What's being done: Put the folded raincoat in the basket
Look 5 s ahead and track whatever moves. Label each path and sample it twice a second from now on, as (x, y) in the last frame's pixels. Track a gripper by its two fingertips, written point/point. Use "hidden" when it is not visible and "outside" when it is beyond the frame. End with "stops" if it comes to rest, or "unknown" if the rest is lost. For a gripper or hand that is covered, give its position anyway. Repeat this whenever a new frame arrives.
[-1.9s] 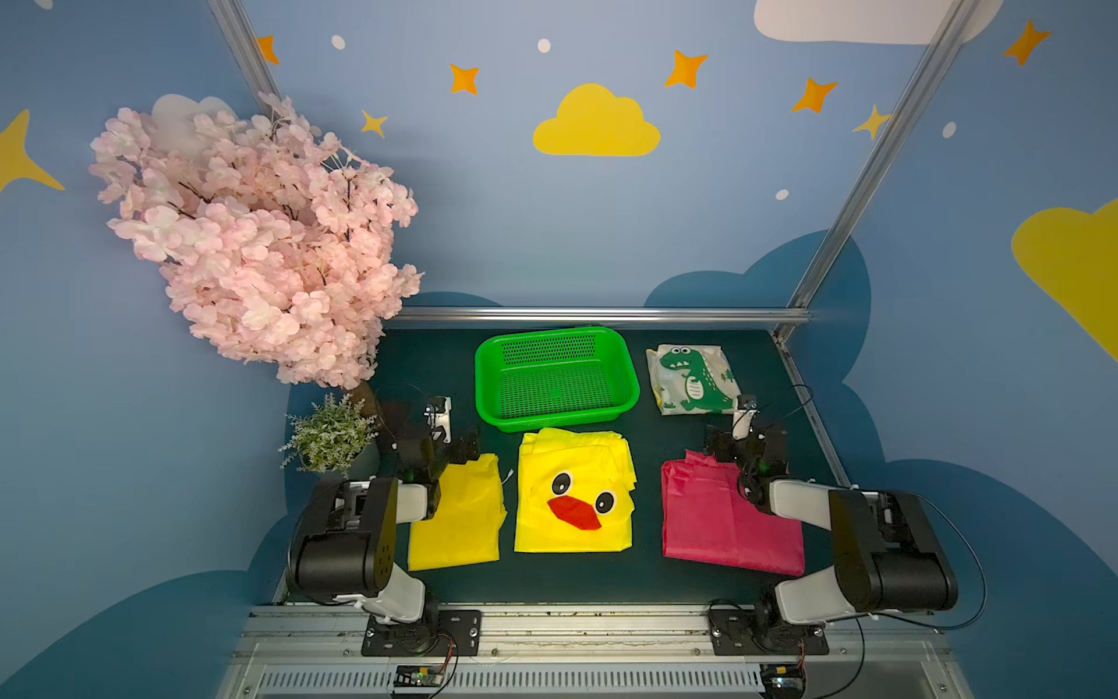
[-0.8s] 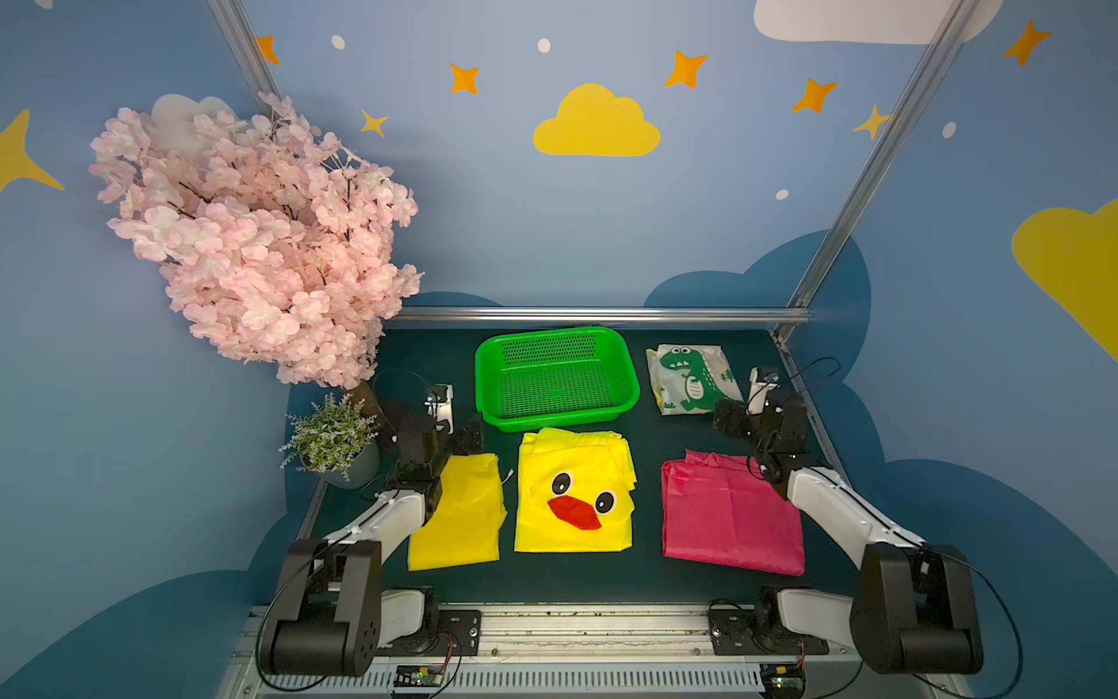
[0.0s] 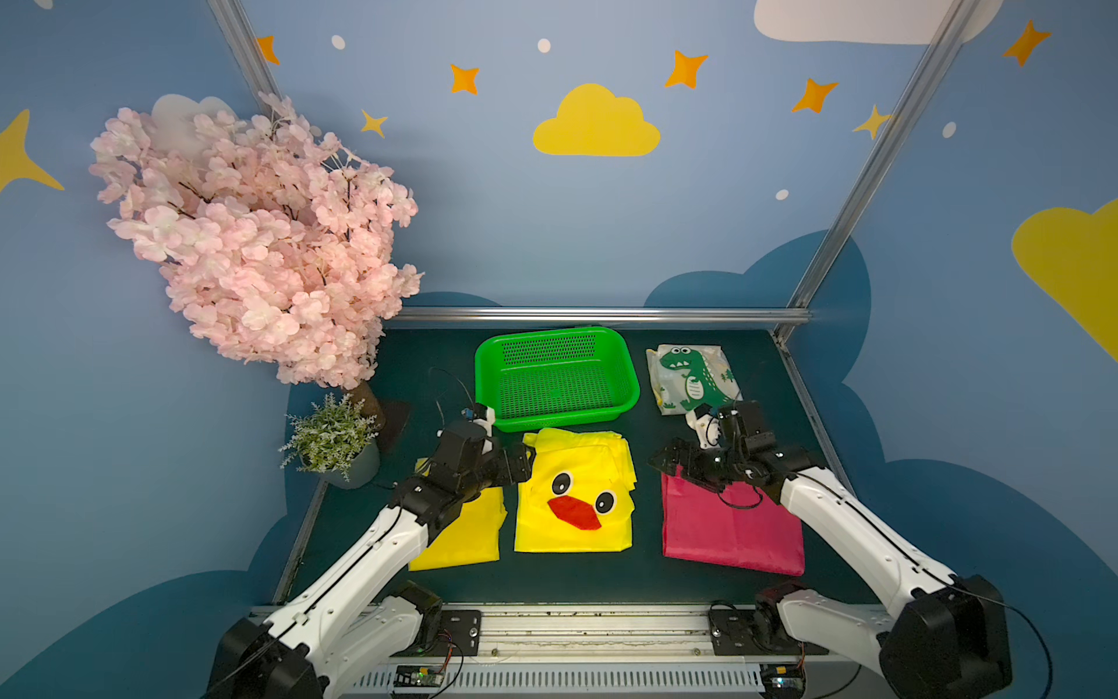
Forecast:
yellow duck-face raincoat: (575, 491) (575, 491) (575, 491) (577, 492) (581, 496) (588, 502) (583, 454) (562, 370) (564, 370) (559, 375) (556, 382)
robot's left gripper: (495, 456)/(534, 452) (510, 493)/(548, 486) (512, 498)/(549, 489) (520, 491)/(553, 484) (536, 499)/(541, 498) (545, 511)/(545, 511) (537, 472)/(537, 472) (519, 367)/(520, 367) (523, 375)/(523, 375) (522, 386)/(522, 386) (505, 391)/(536, 378)
robot's right gripper: (650, 461)/(681, 473) (621, 502)/(650, 512) (611, 498)/(637, 507) (612, 498)/(631, 504) (621, 502)/(621, 502) (632, 507)/(632, 507) (640, 474)/(640, 474) (604, 372)/(604, 372) (600, 365)/(600, 365) (595, 379)/(595, 379) (584, 372)/(599, 380)

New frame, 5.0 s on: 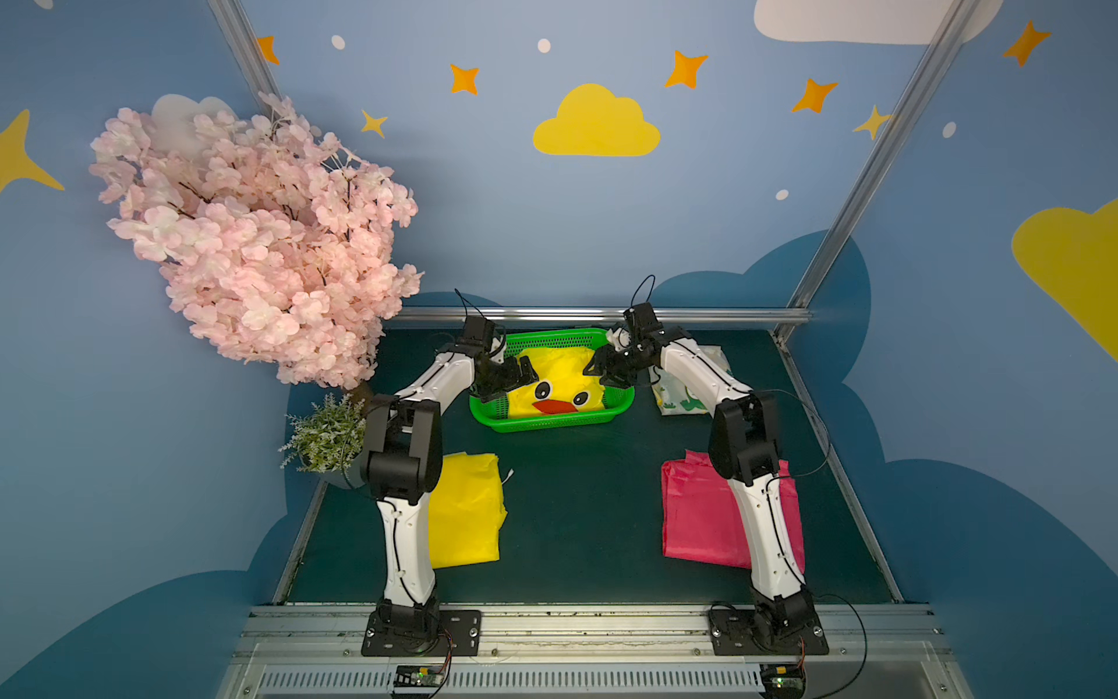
pink folded raincoat: (730, 514) (730, 514) (730, 514) (730, 514) (730, 514) (731, 514) (732, 514) (685, 508) (633, 503) (622, 502) (622, 502)
robot's left gripper: (505, 390)/(536, 377) (516, 370)/(549, 361) (555, 421)/(591, 420) (600, 465)/(636, 469) (636, 484)/(671, 489) (665, 491)/(692, 494) (678, 500)/(678, 500) (633, 499)/(633, 499) (574, 499)/(574, 499) stops
robot's right gripper: (584, 372)/(600, 380) (579, 369)/(596, 376) (603, 391)/(625, 399) (664, 435)/(690, 450) (706, 450)/(733, 473) (700, 451)/(726, 476) (697, 452)/(721, 477) (681, 444)/(705, 467) (640, 455)/(667, 472) (653, 472)/(682, 487) (654, 490)/(681, 505)

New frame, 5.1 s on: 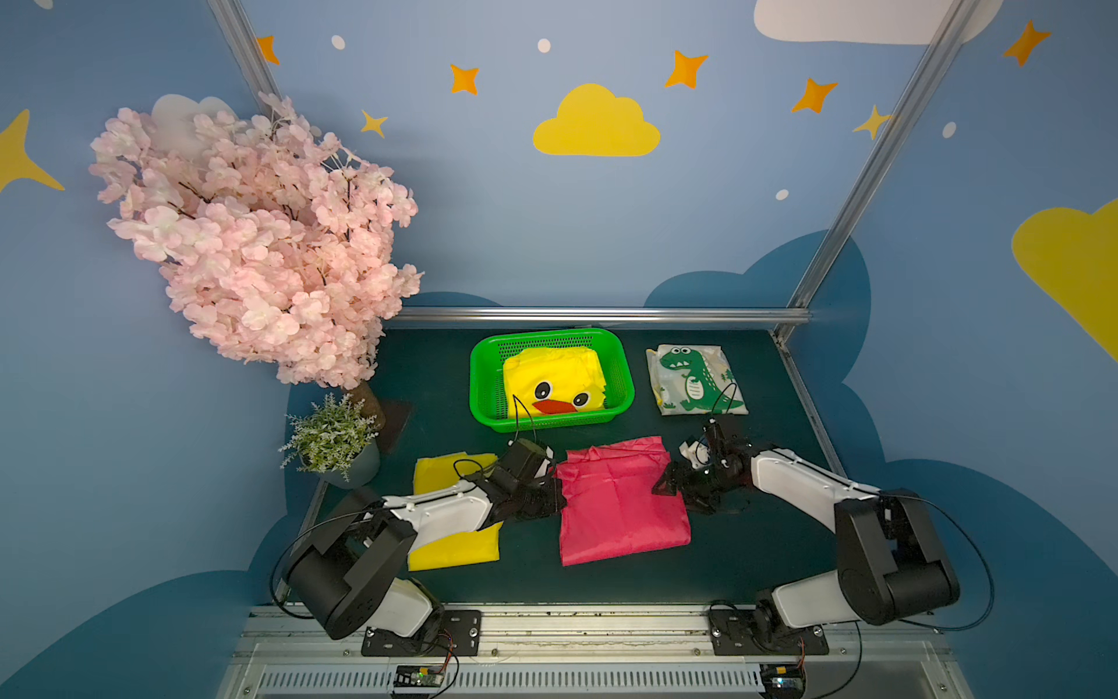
pink folded raincoat: (622, 502) (618, 500) (611, 466) (597, 409) (565, 366) (555, 371) (548, 376) stops
robot's left gripper: (566, 502)/(566, 502) (565, 503)/(565, 503) (567, 474)/(567, 474) (537, 404)/(537, 404) (511, 365)/(511, 365) (507, 374)/(507, 374) (493, 383)/(523, 370) (489, 362)/(522, 349) (475, 435)/(510, 422) (458, 495)/(492, 473) (454, 499)/(488, 475)
robot's right gripper: (654, 491)/(677, 504) (664, 495)/(664, 495) (671, 478)/(671, 478) (652, 415)/(652, 415) (612, 361)/(613, 361) (596, 371)/(596, 371) (583, 371)/(596, 380) (579, 355)/(599, 366) (553, 392)/(576, 397) (515, 478)/(541, 475) (501, 494)/(526, 491)

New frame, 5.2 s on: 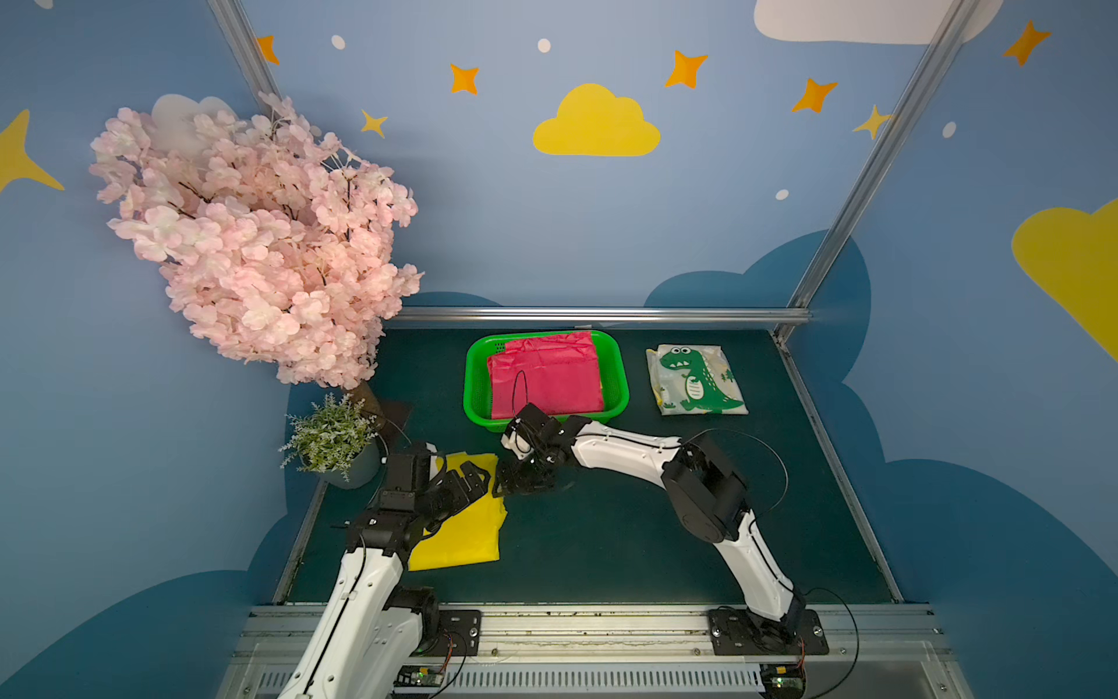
plain yellow folded raincoat: (456, 512) (451, 513) (456, 515) (495, 517) (547, 518) (578, 517) (576, 517) (578, 520) (579, 513) (581, 477) (570, 420)
robot's left gripper: (454, 499)/(487, 475) (455, 500)/(488, 475) (457, 500)/(490, 476) (464, 499)/(496, 475) (486, 502)/(520, 483) (511, 505)/(546, 492) (535, 499)/(554, 493) (549, 498)/(550, 497) (551, 492)/(551, 491) (553, 462)/(553, 462) (532, 400)/(532, 400)
robot's right gripper: (493, 496)/(519, 493) (477, 494)/(498, 493) (492, 498)/(492, 498) (531, 501)/(531, 501) (599, 505)/(599, 505) (618, 505)/(618, 505) (610, 504)/(623, 506) (615, 507)/(615, 507) (617, 501)/(617, 501) (619, 475)/(619, 475) (607, 403)/(607, 403)

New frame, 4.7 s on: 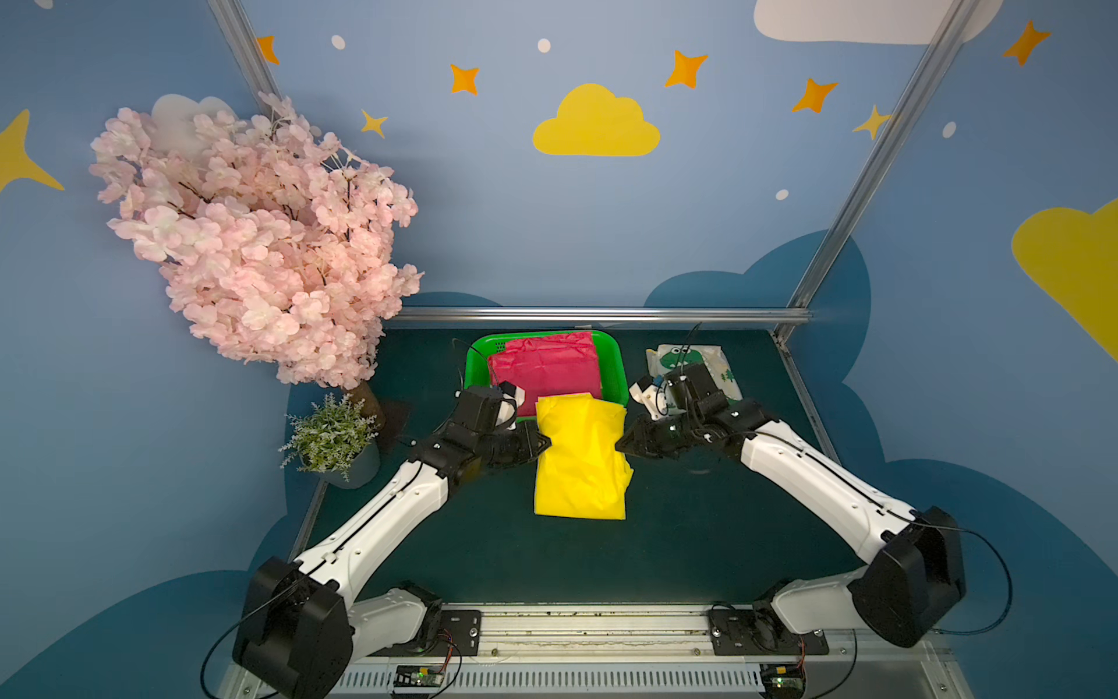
plain yellow folded raincoat: (582, 458) (562, 394) (556, 381) stops
robot's left gripper: (549, 440)/(549, 440) (525, 381)/(525, 381) (524, 362)/(524, 362) (522, 363)/(522, 363) (506, 373)/(534, 359) (518, 352)/(546, 338) (524, 381)/(550, 364) (521, 378)/(546, 361) (535, 363)/(565, 352) (554, 409)/(587, 403) (552, 419)/(586, 412)
robot's right gripper: (617, 446)/(617, 446) (597, 382)/(597, 382) (589, 364)/(589, 364) (585, 364)/(585, 364) (579, 357)/(591, 364) (572, 345)/(586, 352) (559, 378)/(573, 385) (568, 379)/(582, 386) (637, 341)/(651, 352) (719, 380)/(732, 399) (747, 395)/(759, 417)

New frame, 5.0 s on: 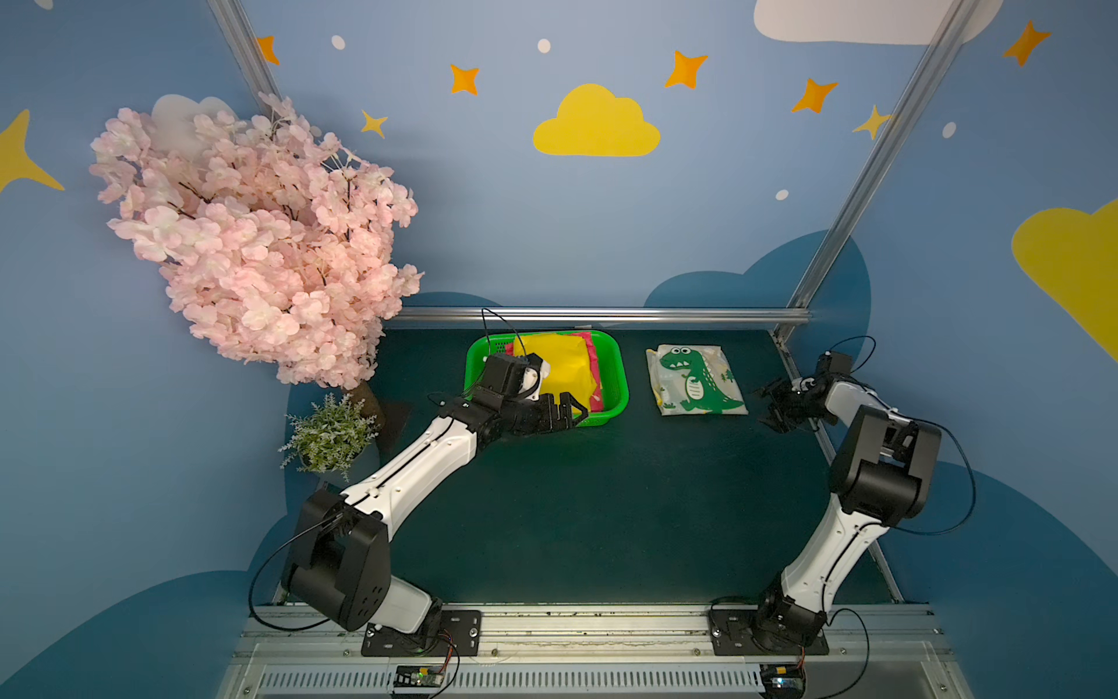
dinosaur-print raincoat: (695, 379) (695, 379) (691, 378) (690, 381) (692, 391) (693, 397) (693, 397) (693, 394) (693, 398) (677, 446) (634, 501)
robot's left gripper: (552, 419)/(586, 412) (553, 419)/(587, 412) (554, 419)/(587, 412) (553, 419)/(587, 412) (551, 432)/(584, 425) (550, 436)/(583, 430) (550, 436)/(583, 429) (550, 436)/(584, 430) (551, 436)/(584, 430) (543, 446)/(577, 440) (530, 488)/(564, 479)
robot's right gripper: (747, 395)/(759, 417) (741, 397)/(751, 418) (733, 401)/(735, 406) (729, 415)/(729, 415) (712, 458)/(712, 458) (704, 444)/(721, 467) (701, 434)/(715, 457) (703, 427)/(708, 441) (705, 435)/(705, 435) (702, 483)/(702, 483) (670, 545)/(671, 546)

